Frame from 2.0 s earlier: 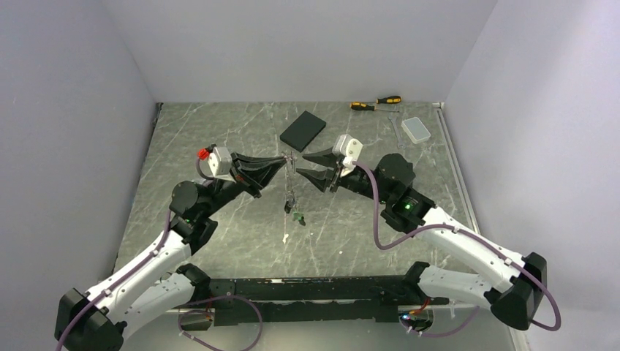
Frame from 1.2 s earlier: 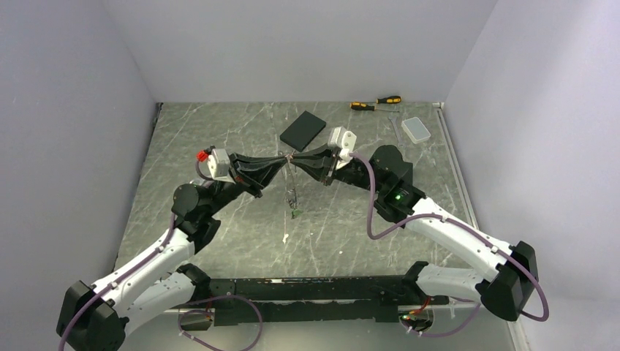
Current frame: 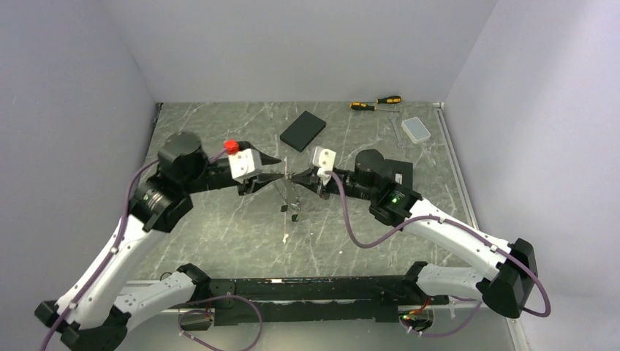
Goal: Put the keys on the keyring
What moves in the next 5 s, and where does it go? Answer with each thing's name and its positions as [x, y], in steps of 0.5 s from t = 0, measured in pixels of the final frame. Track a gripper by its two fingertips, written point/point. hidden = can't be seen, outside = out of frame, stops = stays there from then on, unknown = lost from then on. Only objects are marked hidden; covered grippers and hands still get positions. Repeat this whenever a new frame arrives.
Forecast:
large metal keyring with tagged keys: [289, 191] [294, 206] [294, 206] [294, 207] [293, 207] [295, 206] [300, 204] [300, 203] [298, 203] stops
robot's left gripper: [281, 161]/[284, 174] [289, 185]/[289, 196] [291, 185]/[291, 194] [291, 182]/[291, 189] [295, 187]/[295, 189] [297, 189]/[297, 189] [300, 184]/[300, 184] [302, 185]/[302, 185] [302, 185]/[302, 185] [302, 184]/[302, 184] [305, 179]/[305, 179]
robot's right gripper: [291, 178]/[291, 177] [295, 185]/[295, 185] [296, 187]/[296, 187] [296, 187]/[296, 187] [296, 187]/[296, 187] [296, 193]/[299, 181] [309, 190]/[313, 179] [308, 187]/[311, 177] [306, 187]/[307, 183] [306, 185]/[306, 185] [308, 183]/[309, 181]

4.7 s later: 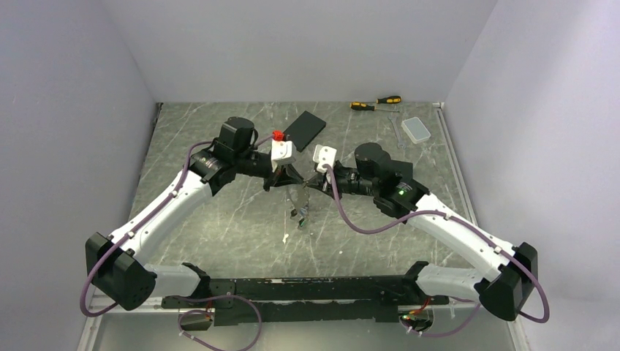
large metal keyring with tagged keys: [298, 199] [298, 197] [304, 188] [300, 172] [289, 167] [302, 170] [302, 174] [302, 179] [304, 184] [308, 185] [312, 174]
robot's left gripper: [303, 181]/[303, 181] [306, 177]/[306, 177] [311, 161]/[311, 161] [308, 145]/[308, 145] [304, 138]/[304, 138] [304, 139]/[304, 139] [307, 152]/[307, 152] [308, 161]/[308, 161] [310, 161]/[310, 161] [308, 152]/[310, 167] [296, 147]/[307, 176]
robot's right gripper: [307, 184]/[307, 183] [309, 181]/[309, 181] [313, 168]/[313, 168] [308, 157]/[308, 157] [296, 162]/[299, 155] [308, 178]/[315, 161] [323, 168]/[332, 152] [312, 163]/[315, 151] [307, 169]/[308, 164] [308, 166]/[308, 166] [310, 155]/[310, 155]

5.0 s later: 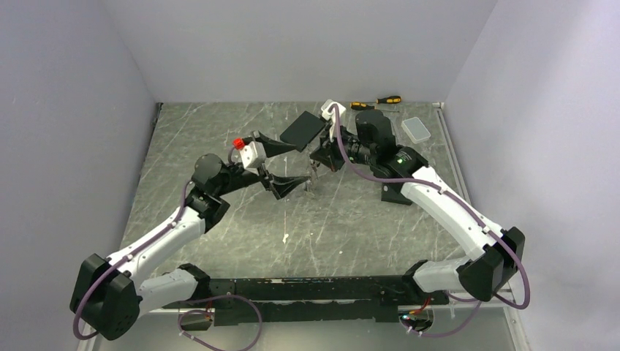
large metal keyring with tagged keys: [313, 173] [315, 166] [316, 162] [316, 159] [317, 152] [320, 154] [318, 159] [320, 172] [321, 168] [299, 165] [299, 190]
robot's left gripper: [296, 148]/[307, 176] [301, 151]/[313, 172] [306, 141]/[320, 162] [319, 143]/[321, 146] [321, 140]/[322, 142] [317, 144]/[319, 147] [315, 150]/[316, 151] [302, 143]/[309, 168] [294, 169]/[296, 199] [266, 160]/[276, 187] [262, 161]/[272, 187]
robot's right gripper: [310, 155]/[310, 155] [312, 148]/[312, 148] [317, 141]/[317, 141] [316, 141]/[316, 141] [321, 137]/[321, 137] [322, 145]/[322, 145] [319, 154]/[319, 154] [324, 157]/[324, 157] [320, 153]/[320, 153] [282, 129]/[282, 129] [325, 188]/[325, 188]

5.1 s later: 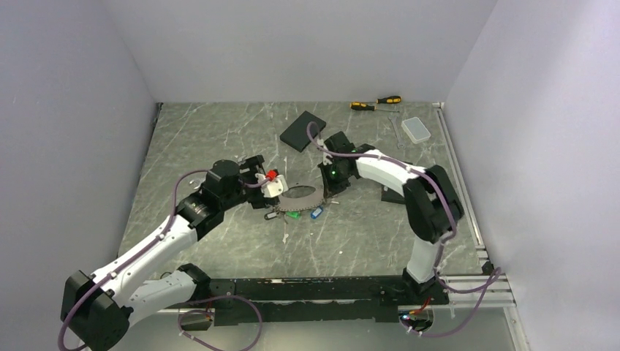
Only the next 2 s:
robot's left gripper: [264, 162]/[274, 188] [260, 166]/[271, 192] [250, 147]/[271, 168] [210, 138]/[239, 144] [214, 141]/[243, 145]
robot's right gripper: [325, 196]/[325, 196] [312, 194]/[328, 189] [321, 136]/[349, 129] [348, 145]/[378, 144] [345, 149]/[373, 148]

